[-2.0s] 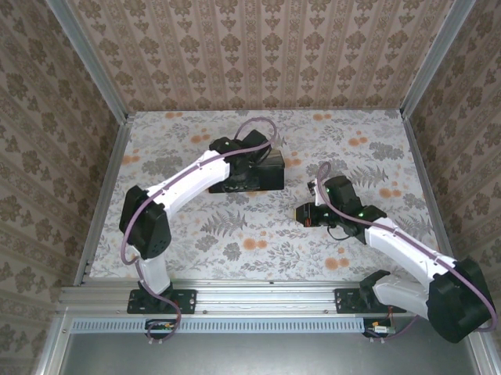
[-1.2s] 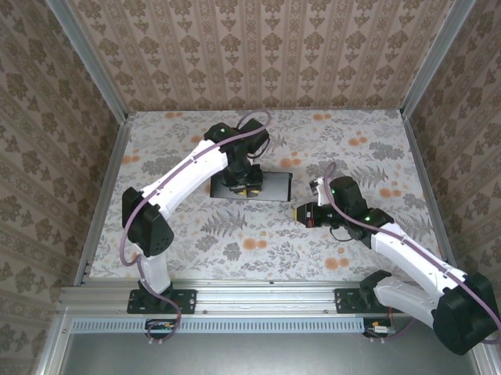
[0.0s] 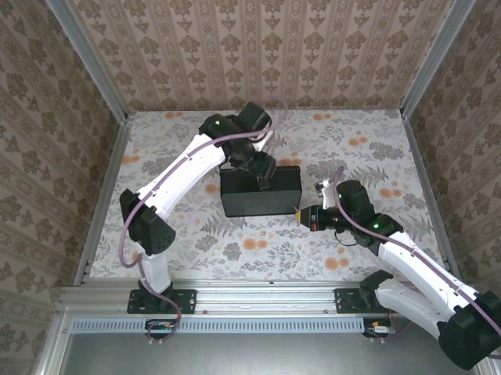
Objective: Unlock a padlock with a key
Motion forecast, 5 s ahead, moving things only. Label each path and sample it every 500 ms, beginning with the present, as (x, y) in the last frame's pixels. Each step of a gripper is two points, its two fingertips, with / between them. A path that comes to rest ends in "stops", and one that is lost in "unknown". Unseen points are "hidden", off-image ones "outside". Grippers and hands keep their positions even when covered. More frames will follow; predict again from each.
small keys on a ring: (297, 215) (299, 219) (291, 217) (288, 216) (288, 216) (288, 216) (289, 216) (283, 207) (287, 203) (287, 200) (288, 197)
robot's left gripper: (251, 165)/(268, 171) (242, 157)/(244, 183) (263, 169)/(257, 191) (269, 168)/(261, 189) (271, 173)/(262, 192) (275, 182)/(269, 193) (278, 181)/(274, 190) (277, 178)/(275, 187) (274, 172)/(270, 187) (275, 171)/(269, 187) (277, 176)/(273, 185)
robot's right gripper: (299, 213)/(299, 213) (301, 218)/(301, 218) (293, 215)/(293, 215) (290, 215)/(290, 215) (290, 216)/(290, 216) (290, 217)/(290, 217) (291, 215)/(291, 215) (285, 206)/(285, 206) (290, 202)/(290, 202) (289, 198)/(289, 198) (289, 195)/(289, 195)

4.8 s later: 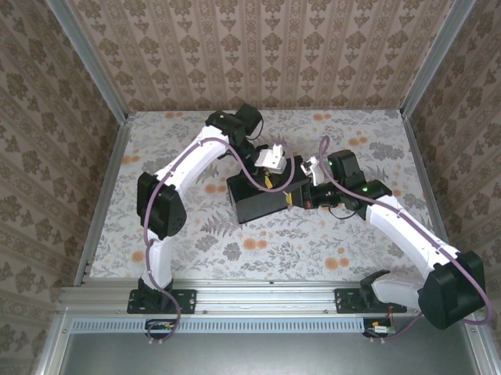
small keys on a ring: (287, 198) (290, 195) (291, 192) (292, 193) (290, 195) (289, 198) (287, 198) (294, 195) (295, 198) stops
robot's left gripper: (277, 173)/(272, 187) (279, 176)/(276, 183) (279, 177)/(277, 183) (279, 178)/(277, 184) (279, 179)/(277, 185) (278, 180)/(277, 186) (278, 179)/(276, 186) (282, 168)/(277, 187) (286, 176)/(281, 190) (285, 181)/(283, 188) (282, 183)/(280, 190)

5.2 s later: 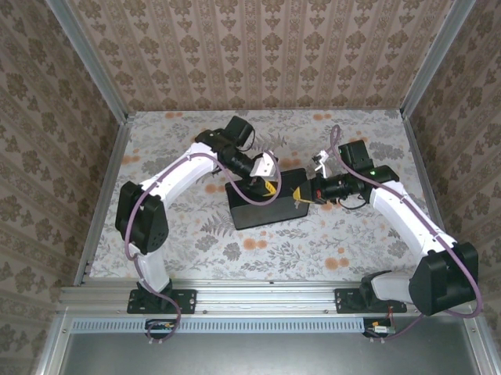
black box with hasp: (267, 198) (268, 199) (266, 196) (266, 198) (266, 198) (266, 198) (265, 197) (264, 198) (263, 198) (261, 196) (258, 192)
small keys on a ring: (296, 201) (288, 202) (287, 200) (285, 199) (285, 199) (284, 200) (286, 199) (283, 200) (281, 201) (280, 201) (276, 197)
robot's right gripper: (296, 195)/(296, 195) (288, 197)/(288, 197) (287, 195)/(287, 195) (285, 194)/(285, 194) (284, 195)/(284, 195) (285, 194)/(285, 194) (285, 195)/(285, 195) (282, 196)/(282, 196) (281, 197)/(281, 197) (278, 197)/(278, 197) (274, 191)/(274, 191)

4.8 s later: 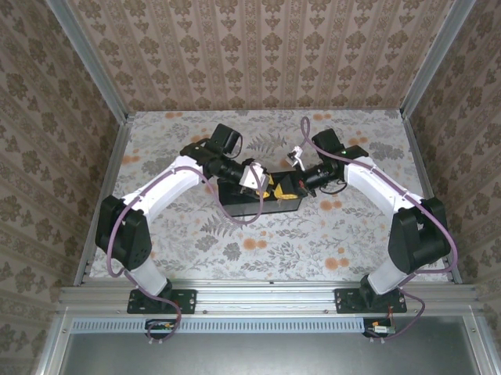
small padlock: (270, 188) (267, 186) (265, 182) (265, 180) (258, 179) stops
small keys on a ring: (278, 198) (274, 194) (272, 193) (268, 189) (263, 190) (261, 190) (259, 189) hidden hidden hidden hidden
robot's left gripper: (273, 186)/(270, 193) (270, 184)/(268, 191) (271, 182)/(271, 182) (274, 183)/(273, 185) (265, 154)/(266, 163) (228, 143)/(238, 147) (216, 151)/(227, 153) (219, 152)/(229, 155) (226, 154)/(235, 157) (232, 144)/(242, 151) (231, 141)/(241, 148)
robot's right gripper: (276, 194)/(276, 194) (271, 187)/(271, 187) (272, 184)/(275, 186) (282, 171)/(286, 173) (279, 187)/(285, 184) (264, 189)/(270, 182) (259, 191)/(265, 181) (261, 189)/(265, 180) (261, 185)/(264, 179) (268, 180)/(273, 172) (268, 184)/(272, 176)

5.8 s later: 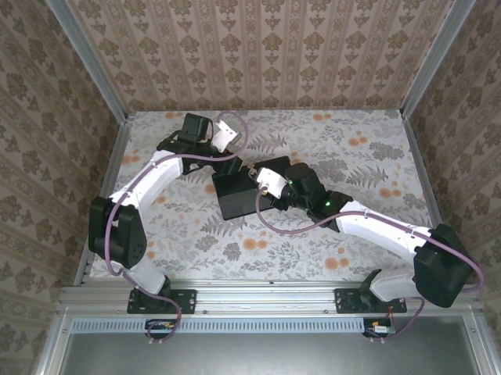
small keys on a ring: hidden hidden hidden (265, 175) (265, 176) (265, 177) (265, 178) (266, 179) (267, 181) (267, 185) (264, 187)
robot's left gripper: (233, 156)/(242, 162) (237, 156)/(244, 162) (239, 157)/(246, 162) (244, 158)/(250, 162) (244, 157)/(250, 162) (244, 158)/(250, 163) (245, 158)/(250, 163) (245, 159)/(251, 164) (245, 159)/(251, 164) (245, 159)/(250, 164) (245, 164)/(252, 175)
robot's right gripper: (265, 186)/(268, 179) (265, 181)/(266, 179) (266, 177)/(266, 176) (267, 174)/(267, 174) (267, 172)/(268, 171) (269, 170)/(270, 169) (266, 172)/(269, 170) (265, 172)/(266, 171) (265, 171)/(266, 170) (264, 171)/(265, 171) (264, 177)/(264, 176)

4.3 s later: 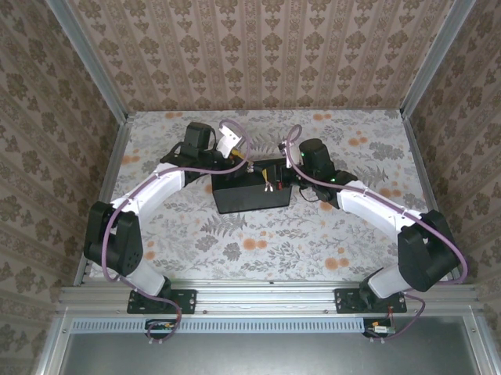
black box with hasp: (251, 186) (250, 189) (248, 191) (247, 191) (251, 191) (252, 193) (253, 195) (254, 198) stops
small padlock: (257, 170) (255, 173) (253, 178) (252, 177) (257, 174) (259, 174) (261, 174) (262, 174) (263, 175) stops
robot's left gripper: (245, 159)/(251, 164) (243, 161)/(249, 167) (249, 168)/(254, 183) (256, 156)/(258, 168) (251, 156)/(254, 172) (264, 167)/(263, 180) (265, 172)/(265, 175) (264, 173)/(264, 176) (262, 174)/(262, 176) (265, 175)/(265, 177) (265, 177)/(265, 178)
robot's right gripper: (265, 171)/(265, 171) (264, 175)/(264, 175) (263, 177)/(263, 177) (264, 177)/(264, 176) (268, 175)/(268, 175) (268, 175)/(268, 175) (272, 174)/(272, 174) (271, 174)/(271, 174) (269, 174)/(269, 174) (272, 172)/(275, 175) (277, 177)/(282, 177)

